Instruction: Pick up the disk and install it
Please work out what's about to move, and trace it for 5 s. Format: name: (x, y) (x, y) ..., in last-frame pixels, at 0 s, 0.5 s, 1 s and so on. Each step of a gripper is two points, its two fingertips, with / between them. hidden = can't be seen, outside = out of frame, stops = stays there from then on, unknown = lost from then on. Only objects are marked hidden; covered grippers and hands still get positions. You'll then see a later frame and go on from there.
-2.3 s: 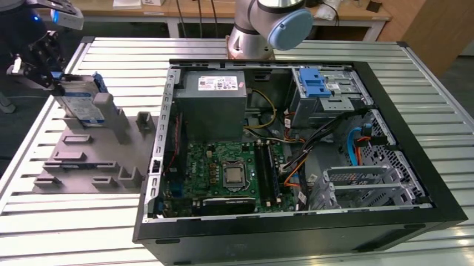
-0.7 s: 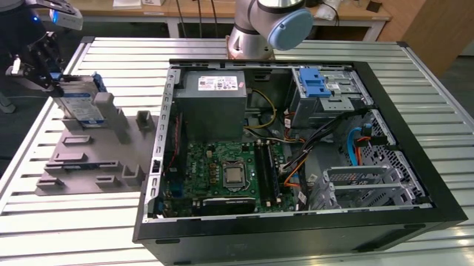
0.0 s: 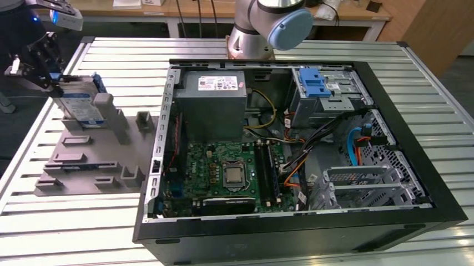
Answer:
gripper: (64, 87)/(59, 96) (65, 85)/(58, 97) (64, 86)/(58, 96) (64, 87)/(59, 96) (64, 86)/(58, 95) (62, 84)/(57, 93) (61, 82)/(55, 91) (60, 80)/(54, 89) stops

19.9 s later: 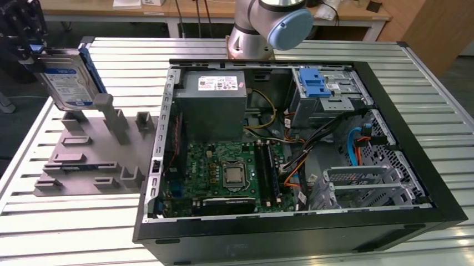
hard disk in blue caddy: (72, 80) (72, 79) (71, 79) (71, 78) (70, 76) (69, 75) (69, 74) (69, 73) stops
gripper: (48, 62)/(42, 71) (48, 62)/(41, 70) (47, 61)/(41, 69) (47, 60)/(40, 69) (46, 59)/(40, 68) (46, 59)/(39, 68) (44, 56)/(37, 65) (43, 55)/(37, 64) stops

